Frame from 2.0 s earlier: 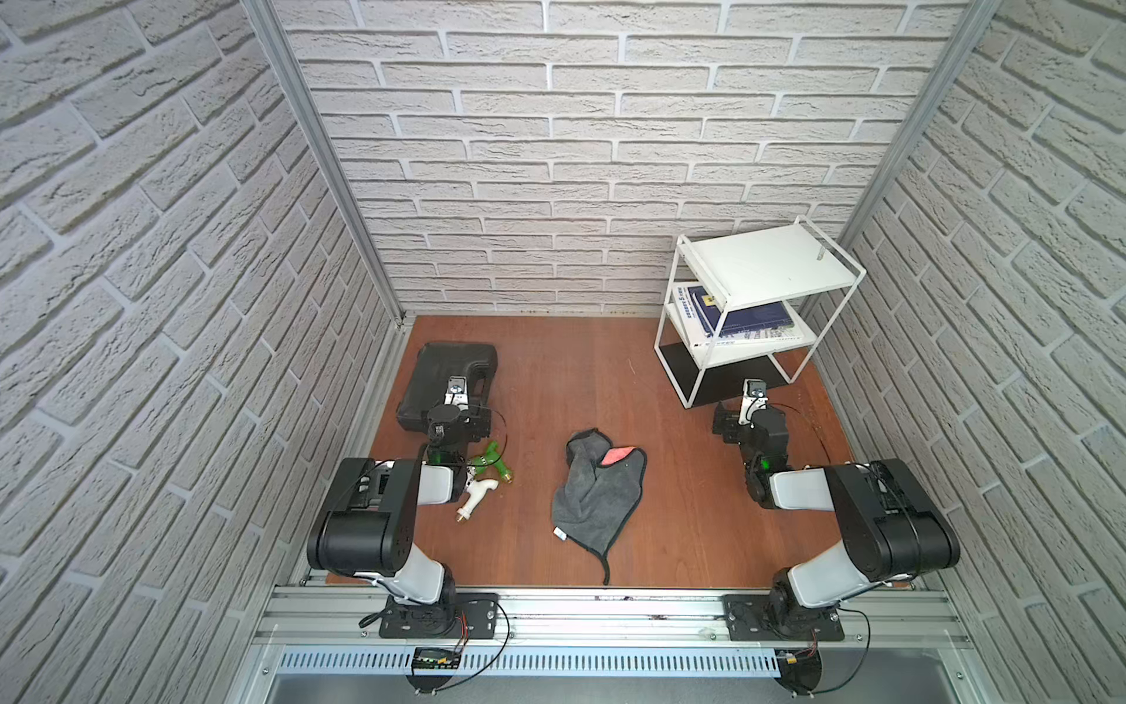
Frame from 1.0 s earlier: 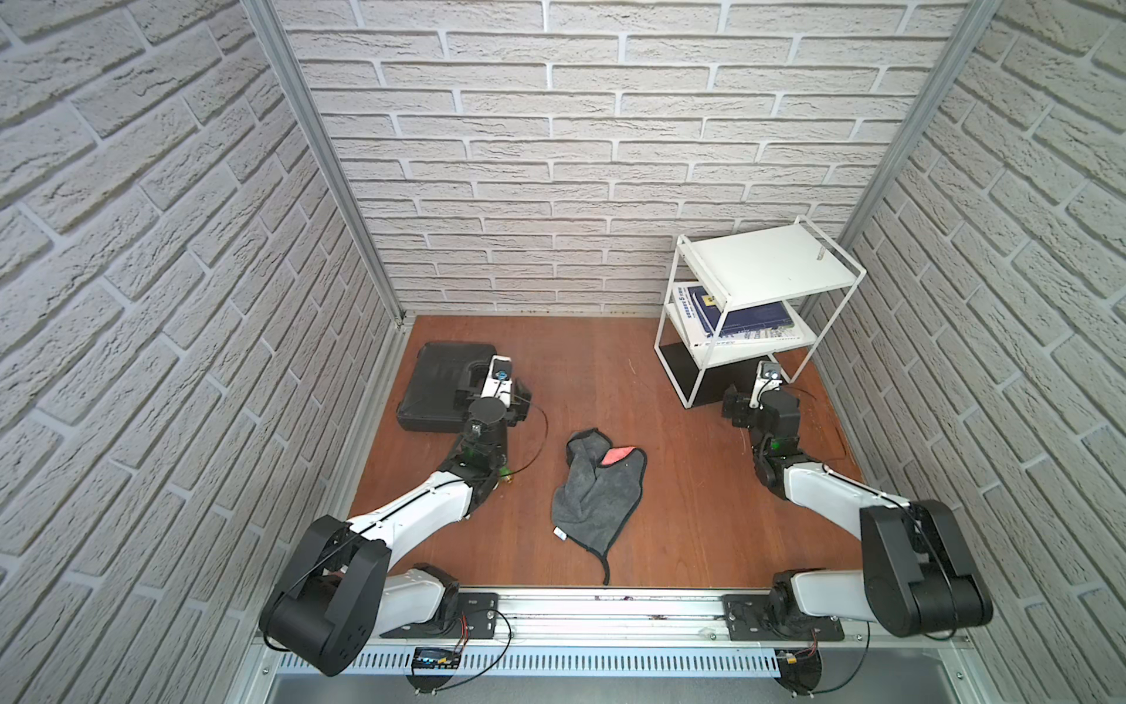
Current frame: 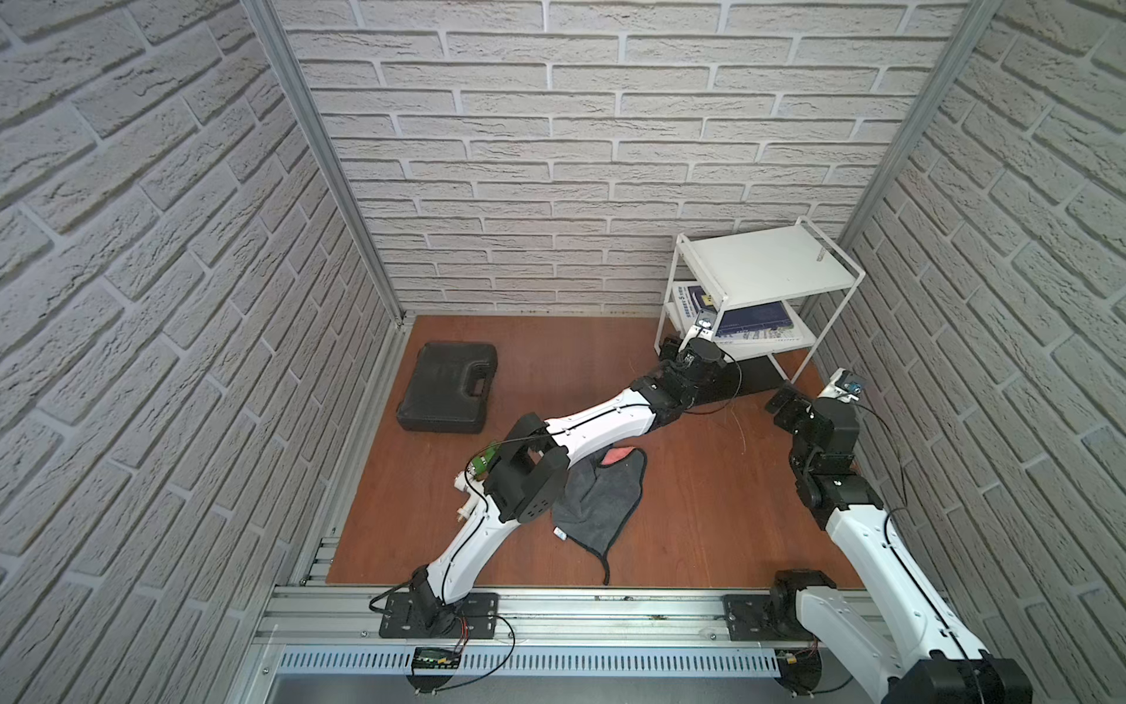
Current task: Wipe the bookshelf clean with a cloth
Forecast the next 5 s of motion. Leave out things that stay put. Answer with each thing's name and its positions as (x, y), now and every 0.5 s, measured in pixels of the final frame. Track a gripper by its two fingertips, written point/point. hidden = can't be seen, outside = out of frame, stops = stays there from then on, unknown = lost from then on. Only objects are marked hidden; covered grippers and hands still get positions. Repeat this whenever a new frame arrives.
white bookshelf: (753, 310) (721, 321) (645, 339) (602, 349) (599, 346) (600, 345) (602, 343) (609, 339) stops
grey and pink cloth: (598, 495) (598, 495) (598, 495) (598, 495) (598, 495) (598, 495) (598, 495) (598, 495) (598, 495) (598, 496) (554, 436)
robot's left gripper: (679, 332)/(711, 343) (644, 353)/(649, 354) (562, 373)/(568, 374) (513, 386)/(519, 386) (524, 378)/(529, 377) (555, 382)/(556, 382) (475, 410)/(520, 403) (467, 414)/(514, 409) (467, 418)/(510, 409) (474, 420)/(513, 408) (452, 416)/(492, 400)
robot's right gripper: (785, 382)/(830, 406) (783, 381)/(829, 403) (729, 373)/(753, 372) (682, 364)/(683, 364) (709, 376)/(748, 372) (655, 407)/(682, 385) (651, 374)/(673, 364) (665, 367)/(696, 355) (606, 466)/(630, 430) (585, 514)/(592, 474) (551, 427)/(552, 423)

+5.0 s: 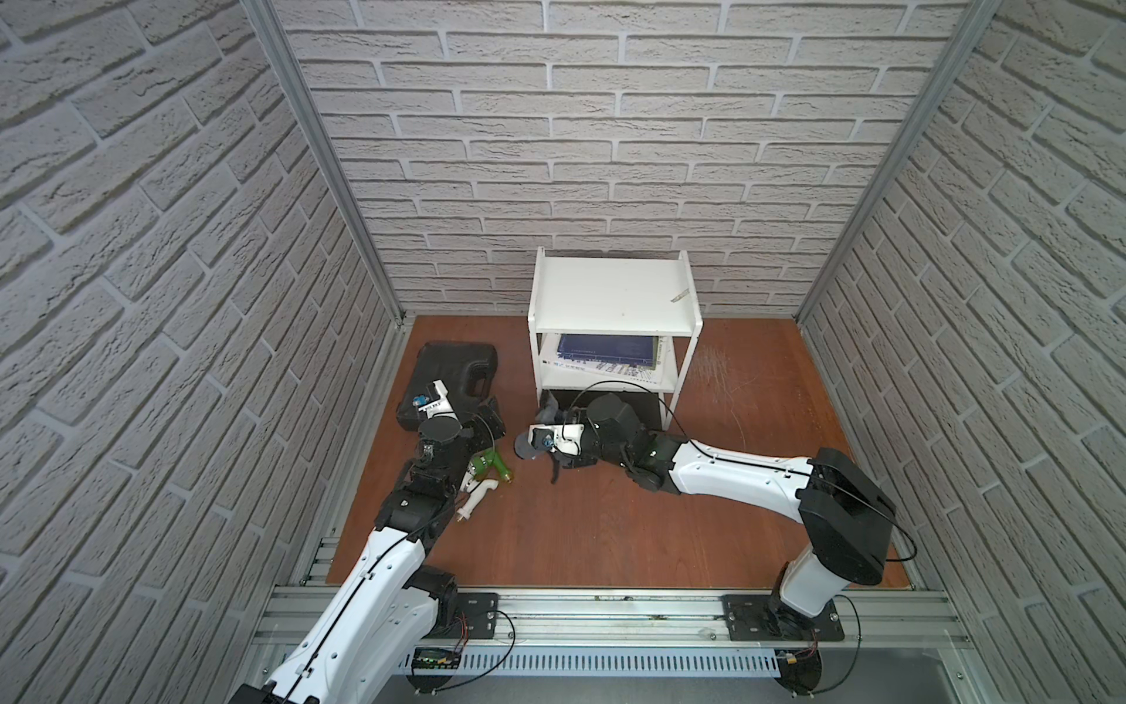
grey and pink cloth: (554, 436) (563, 430) (595, 416) (622, 412) (612, 406) (599, 405) (605, 420) (687, 423) (677, 391) (653, 398) (656, 400)
robot's left gripper: (453, 416)/(492, 400) (441, 422)/(482, 407) (508, 375)/(546, 377) (537, 352)/(546, 354) (538, 353)/(546, 354) (535, 352)/(543, 354) (532, 354)/(540, 355) (525, 358)/(533, 359) (525, 353)/(532, 354) (526, 353)/(533, 354) (534, 344)/(542, 345)
robot's right gripper: (551, 427)/(552, 424) (540, 430)/(540, 426) (579, 420)/(579, 417) (613, 402)/(613, 400) (590, 398)/(589, 396) (585, 387)/(584, 385) (599, 425)/(600, 422) (712, 403)/(715, 403) (654, 363)/(656, 365) (630, 369)/(631, 371) (638, 383)/(639, 385)

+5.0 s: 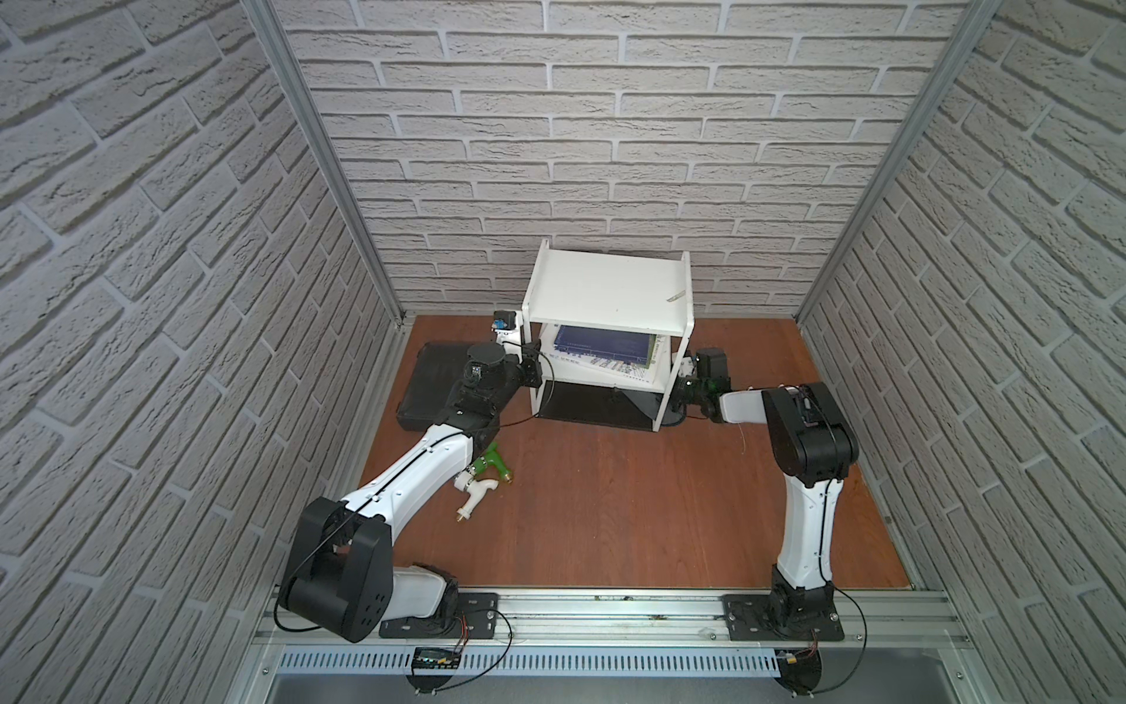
white bookshelf: (607, 334) (630, 334) stops
grey and pink cloth: (656, 400) (725, 422) (748, 433) (633, 429) (642, 433) (575, 416) (529, 386) (544, 411) (552, 387) (552, 386) (534, 367)
robot's left gripper: (534, 344)/(542, 345) (559, 348)/(565, 350) (541, 378)/(568, 387) (576, 395)/(607, 427) (637, 412)/(654, 442) (547, 425)/(551, 426) (537, 370)/(540, 369) (549, 383)/(551, 382) (571, 381)/(573, 380) (569, 397)/(571, 396) (546, 333)/(548, 332)
robot's right gripper: (638, 383)/(639, 385) (725, 410)/(727, 412) (747, 418)/(750, 419) (641, 418)/(642, 417) (630, 413)/(630, 412) (679, 403)/(711, 402) (688, 369)/(724, 365) (684, 365)/(719, 360) stops

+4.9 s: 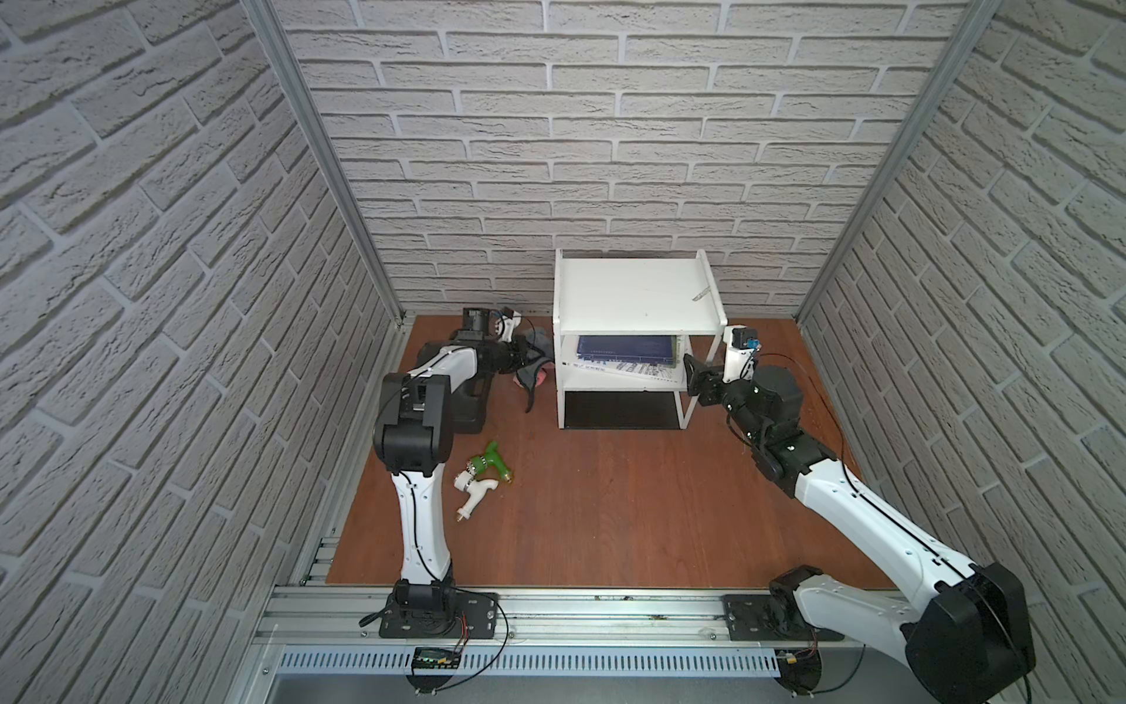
grey and pink cloth: (535, 361) (532, 393) (526, 340) (543, 338) (540, 367) (523, 389) (557, 374) (576, 374) (595, 384) (609, 393) (618, 399)
robot's left gripper: (545, 357)/(547, 356) (545, 388)/(547, 387) (525, 353)/(527, 352) (557, 311)/(559, 310) (556, 368)/(558, 368) (529, 373)/(533, 373) (560, 354)/(564, 355) (569, 378)/(573, 379) (634, 397)/(638, 399) (576, 389)/(580, 390) (620, 390)/(627, 392)
robot's right gripper: (686, 356)/(721, 352) (679, 368)/(712, 364) (697, 364)/(733, 361) (687, 361)/(721, 358) (687, 364)/(722, 361) (687, 363)/(721, 360) (692, 352)/(727, 349) (692, 357)/(727, 354) (694, 357)/(729, 354) (694, 374)/(729, 364) (641, 438)/(657, 402)

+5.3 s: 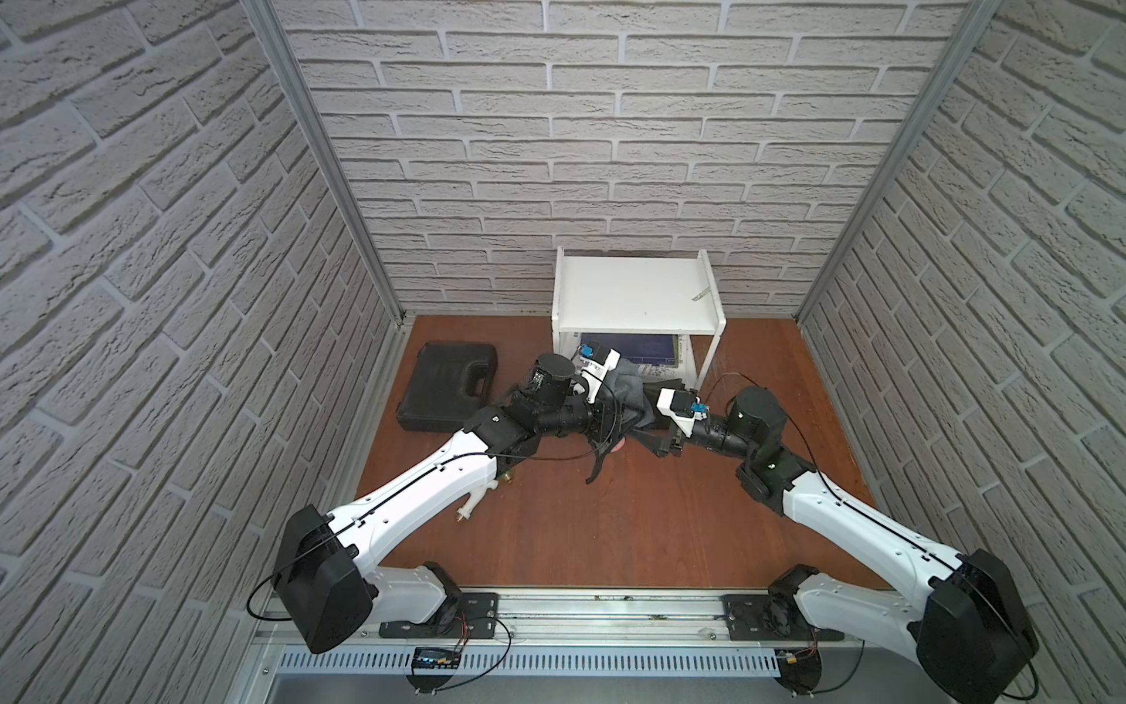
grey and pink cloth: (623, 403) (621, 408) (621, 391) (612, 386) (633, 391) (683, 390) (718, 348) (728, 346) (718, 377) (723, 378) (701, 336)
robot's left gripper: (622, 404)/(644, 414) (626, 406)/(647, 416) (560, 384)/(596, 395) (552, 347)/(573, 353) (557, 343)/(563, 345) stops
robot's right gripper: (622, 430)/(635, 388) (607, 416)/(615, 391) (621, 390)/(624, 385) (649, 389)/(654, 385) (654, 388)/(659, 385) (714, 350)/(721, 348) (763, 360)/(769, 361) (703, 306)/(707, 306) (716, 363)/(721, 362) (742, 351)/(746, 350) (707, 394)/(711, 393)

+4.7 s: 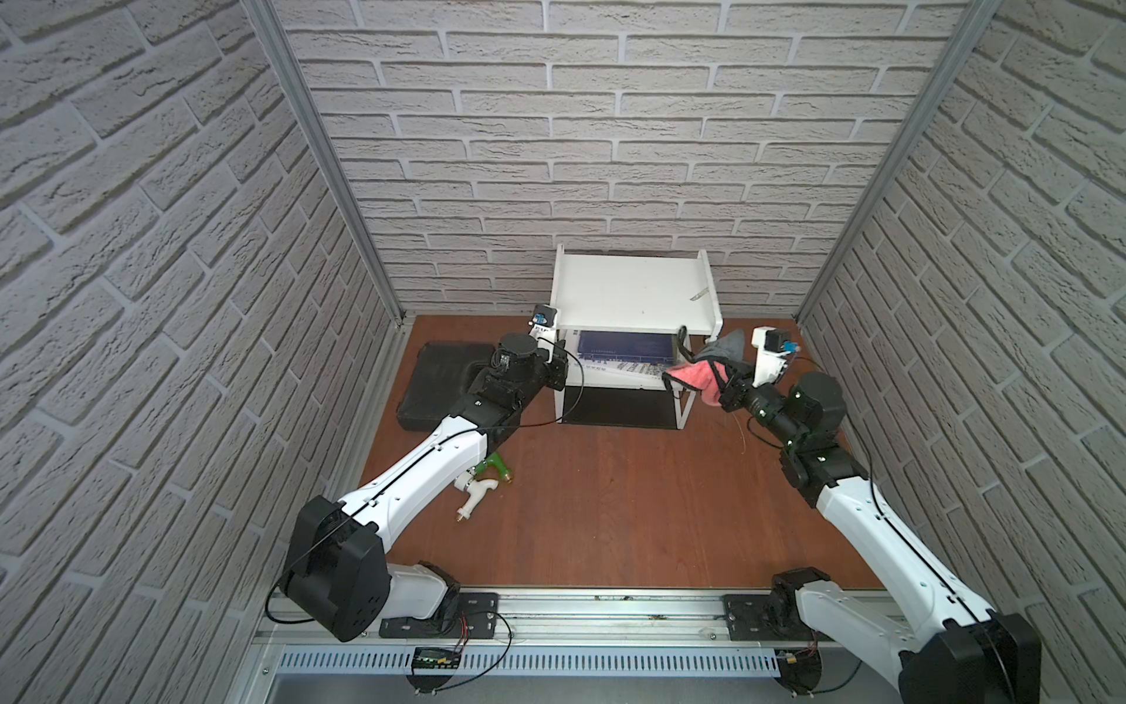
grey and pink cloth: (707, 370) (697, 314) (684, 266) (711, 276) (733, 304) (732, 322) (702, 314) (667, 302) (617, 269) (648, 284) (649, 316)
robot's right gripper: (710, 357)/(714, 356) (723, 325)/(728, 323) (687, 235)/(693, 234) (760, 250)/(765, 250) (707, 266)/(711, 265) (720, 315)/(725, 312) (653, 298)/(658, 294) (698, 276)/(704, 273) (623, 249)/(628, 246) (673, 261)/(678, 258) (594, 318)/(596, 312)

